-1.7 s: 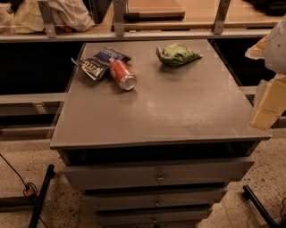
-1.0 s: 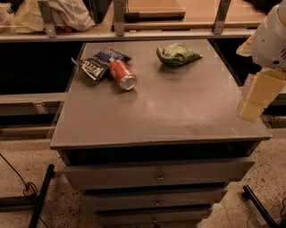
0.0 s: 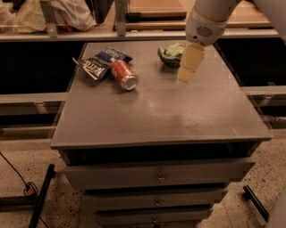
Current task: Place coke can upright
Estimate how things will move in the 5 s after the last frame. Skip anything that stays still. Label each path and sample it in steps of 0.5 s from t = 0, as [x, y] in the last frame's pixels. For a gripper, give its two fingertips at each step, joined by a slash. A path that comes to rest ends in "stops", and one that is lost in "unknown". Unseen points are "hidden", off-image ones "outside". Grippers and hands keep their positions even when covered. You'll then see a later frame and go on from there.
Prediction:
robot gripper: [181, 85]/[188, 39] [171, 80]/[180, 38] [163, 78]/[173, 38] [155, 76]/[166, 38] [146, 70]/[159, 36] [135, 74]/[150, 39] [124, 78]/[141, 43] [118, 83]/[137, 49] [114, 82]/[138, 51] [110, 81]/[140, 54] [106, 81]/[140, 57]

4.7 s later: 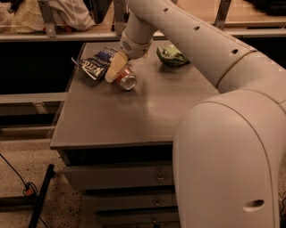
red coke can: [123, 75] [123, 75] [123, 75] [123, 75] [124, 74] [123, 73] [127, 67] [130, 61] [130, 59] [138, 58] [144, 57]
robot gripper: [109, 81]/[140, 55] [105, 82]/[139, 57] [102, 83]/[139, 60] [102, 84]/[137, 63] [113, 82]/[131, 68] [112, 81]/[129, 66] [115, 75]/[130, 61] [118, 69]/[131, 55] [118, 67]/[130, 53] [126, 64]/[137, 51] [132, 61]/[142, 49]

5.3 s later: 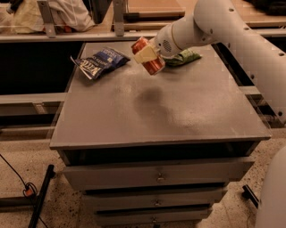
red coke can: [148, 56] [149, 55] [151, 55] [151, 54] [149, 49] [152, 48] [154, 46] [158, 54] [158, 63] [158, 71] [158, 76]
robot gripper: [135, 60]/[144, 49] [137, 58]/[145, 47] [139, 56]/[146, 46] [140, 53]/[147, 43] [140, 47]/[145, 39] [142, 46]/[148, 37] [144, 45]/[150, 36] [149, 54]/[154, 44] [149, 65]/[154, 53] [149, 73]/[153, 61] [149, 78]/[154, 65]

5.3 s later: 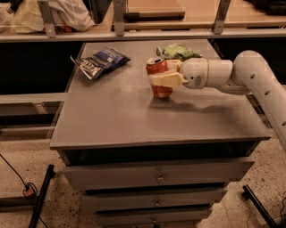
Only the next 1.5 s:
robot gripper: [150, 80]/[155, 67] [152, 85]/[158, 67] [161, 91]/[168, 62] [168, 92]/[176, 59]

